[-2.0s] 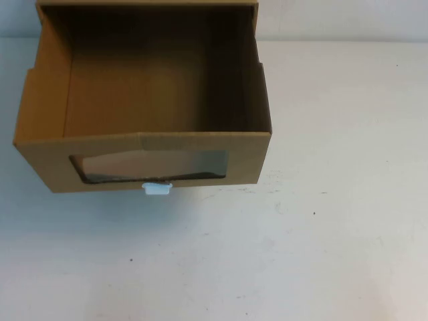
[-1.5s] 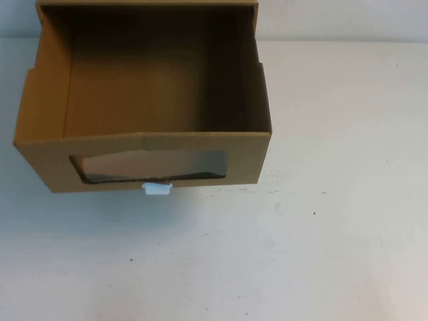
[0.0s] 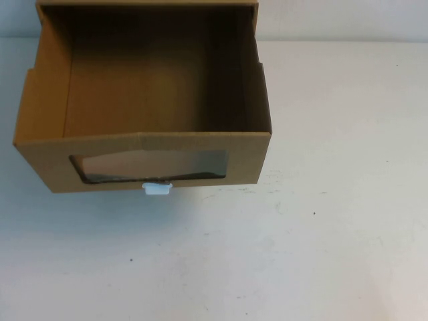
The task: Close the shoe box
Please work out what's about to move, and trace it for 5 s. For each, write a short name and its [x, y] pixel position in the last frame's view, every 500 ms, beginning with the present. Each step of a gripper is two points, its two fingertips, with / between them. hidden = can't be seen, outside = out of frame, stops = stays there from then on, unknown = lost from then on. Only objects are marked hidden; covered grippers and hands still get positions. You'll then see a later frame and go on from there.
brown cardboard shoe box drawer: [143, 99] [143, 99] [143, 99] [143, 99] [143, 100] [143, 100] [143, 100] [143, 100] [143, 100] [142, 95] [143, 72]
right gripper: outside outside outside outside outside outside [396, 269]/[399, 260] [288, 223]/[292, 216] [179, 178]/[185, 172] [144, 148]/[150, 142] [152, 107]/[157, 101]

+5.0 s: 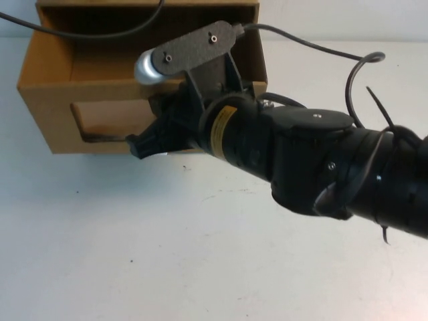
brown cardboard shoe box drawer: [143, 72] [146, 53] [145, 49] [145, 45] [144, 41] [142, 37] stops
right gripper: [152, 107]/[157, 101] [145, 65]/[149, 60] [142, 57]/[146, 51] [138, 49]/[142, 43] [142, 36]/[146, 30] [187, 31]/[191, 23] [266, 120]/[272, 108] [264, 133]/[271, 121] [264, 136]/[270, 124] [294, 117]/[300, 106] outside

